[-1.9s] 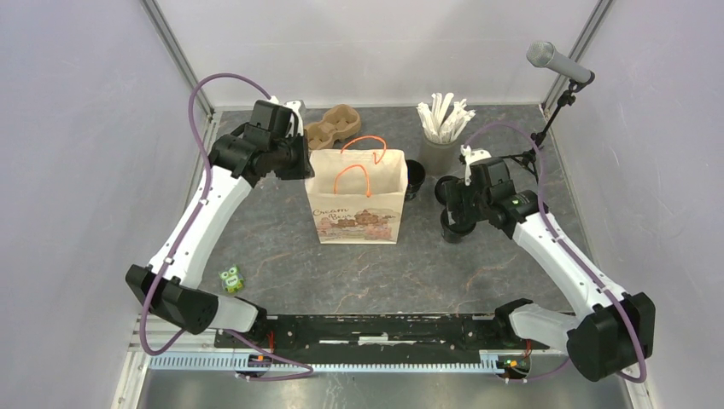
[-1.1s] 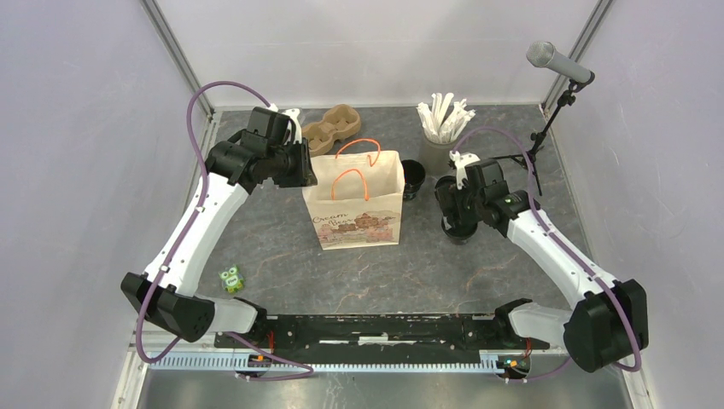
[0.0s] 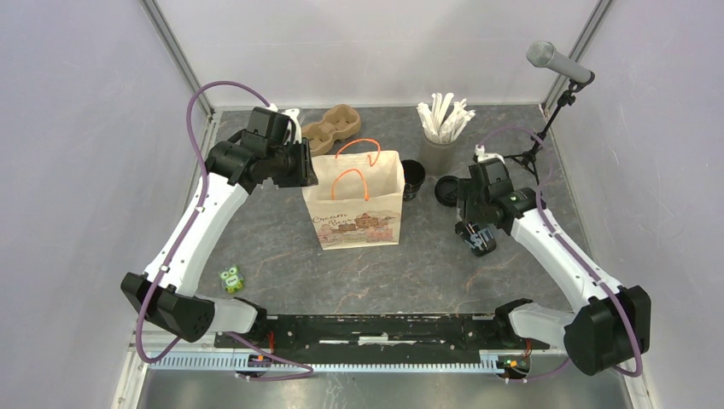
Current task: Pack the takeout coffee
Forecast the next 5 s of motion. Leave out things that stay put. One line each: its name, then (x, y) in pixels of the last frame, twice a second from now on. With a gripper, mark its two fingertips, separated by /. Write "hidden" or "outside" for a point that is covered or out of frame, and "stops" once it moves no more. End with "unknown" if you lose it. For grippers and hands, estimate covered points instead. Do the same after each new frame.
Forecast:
black lidded coffee cup: (476, 236) (478, 233) (485, 232) (489, 232) (485, 235) (465, 231) (438, 229) (429, 232) stops
robot's right gripper: (462, 214)/(486, 214) (464, 192)/(485, 206) (478, 206)/(494, 219) (485, 211)/(497, 220) (492, 214)/(494, 215) (486, 207)/(488, 208) (445, 213)/(446, 213) (443, 221)/(445, 221) (444, 223)/(455, 225) (440, 202)/(468, 193) (421, 226)/(444, 208)

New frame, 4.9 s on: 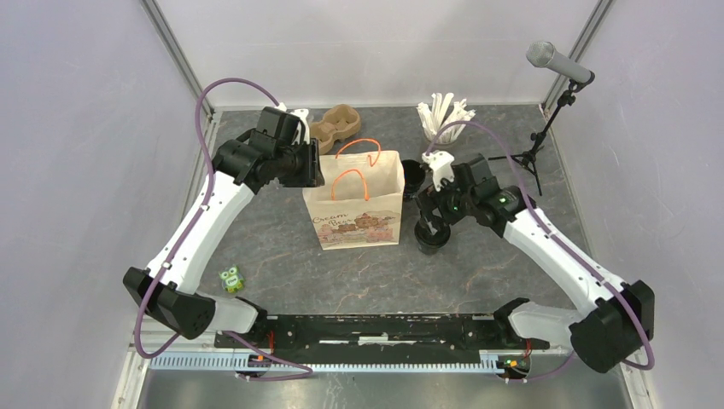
robot's left gripper: (311, 182)/(323, 182) (310, 182)/(322, 182) (310, 182)/(322, 181) (310, 181)/(322, 181) (310, 181)/(322, 181) (311, 181)/(318, 181) (308, 181)/(308, 181) (298, 182)/(298, 182) stops
robot's right gripper: (421, 222)/(445, 205) (416, 234)/(439, 216) (419, 237)/(443, 218) (420, 238)/(444, 220) (419, 237)/(444, 220) (417, 238)/(442, 221) (415, 237)/(441, 221) (414, 237)/(440, 220) (411, 238)/(437, 221) (411, 239)/(437, 223) (409, 224)/(438, 211)

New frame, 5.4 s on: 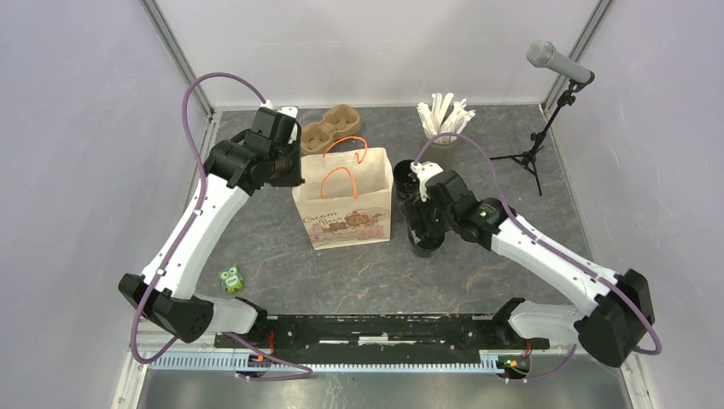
paper bag with orange handles: (345, 198) (345, 198) (345, 198) (345, 198) (352, 197) (370, 206) (376, 210) (373, 211) (372, 214) (376, 216) (374, 221)
black lidded coffee cup: (425, 235) (425, 235) (426, 234) (429, 203) (430, 155) (414, 169) (399, 183) (392, 195) (392, 193) (393, 196) hidden
robot's left gripper: (297, 179)/(299, 179) (297, 179)/(299, 179) (297, 178)/(299, 178) (292, 178)/(305, 178) (308, 179)/(308, 179) (339, 183)/(339, 183) (334, 188)/(343, 188) (321, 190)/(339, 191) (335, 191)/(338, 191) (342, 190)/(343, 190) (330, 199)/(345, 199)
robot's right gripper: (410, 229)/(436, 217) (415, 235)/(440, 221) (416, 238)/(441, 223) (426, 231)/(450, 217) (421, 156)/(451, 141) (419, 175)/(443, 150) (398, 192)/(416, 165) (394, 208)/(404, 178) (392, 203)/(405, 171) (394, 202)/(408, 172) (390, 236)/(396, 203)

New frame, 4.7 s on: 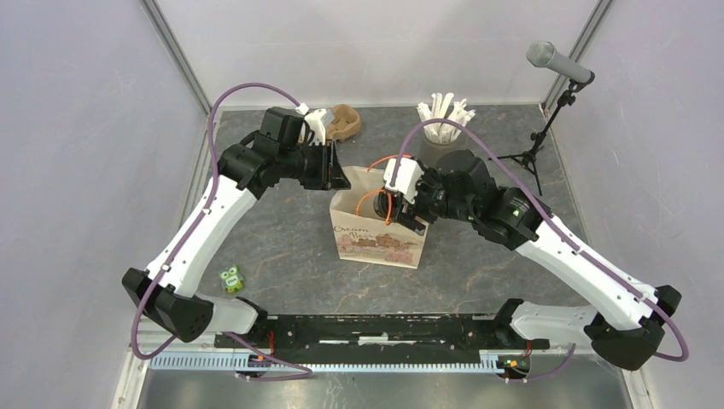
paper bag with orange handles: (379, 217) (370, 225) (371, 229) (387, 220) (384, 235) (373, 256) (374, 255) (372, 248) (374, 235) (380, 216) (380, 220)
black lidless cup: hidden (408, 179) (408, 179) (408, 179) (408, 179) (408, 179) (408, 179) (408, 179) (408, 175) (406, 164) (406, 164)
robot's left gripper: (342, 186)/(350, 186) (318, 216)/(334, 216) (336, 218)/(337, 218) (354, 195)/(354, 195) (327, 216)/(341, 219) (326, 240)/(336, 241) (334, 242)/(336, 242) (340, 225)/(342, 225) (335, 211)/(335, 211) (334, 208)/(335, 208) (323, 230)/(335, 232)
robot's right gripper: (394, 215)/(404, 184) (385, 254)/(389, 220) (385, 258)/(388, 225) (385, 231)/(388, 198) (382, 259)/(381, 225) (387, 279)/(384, 246) (390, 271)/(388, 239) (381, 263)/(378, 233) (385, 231)/(380, 202) (378, 225)/(372, 196) (371, 244)/(365, 215)

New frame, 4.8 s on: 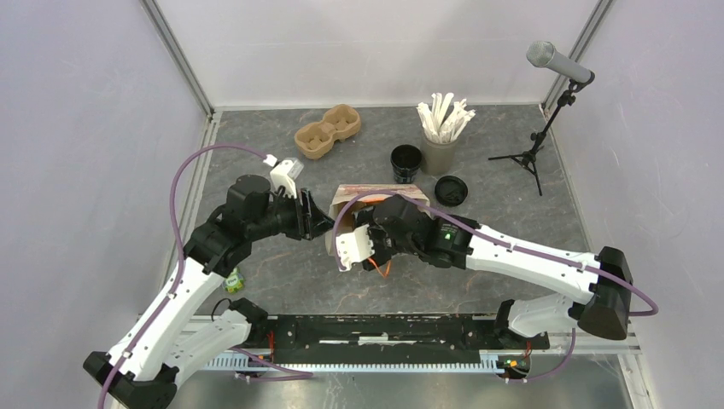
robot's left gripper: (324, 221)/(335, 223) (325, 236)/(334, 237) (332, 235)/(332, 235) (335, 231)/(335, 231) (337, 230)/(337, 230) (339, 231)/(339, 231) (341, 233)/(341, 233) stops
robot's right gripper: (374, 240)/(367, 211) (370, 242)/(365, 214) (388, 237)/(383, 209) (387, 231)/(378, 205) (395, 225)/(391, 197) (396, 229)/(391, 202) (403, 231)/(399, 204) stops

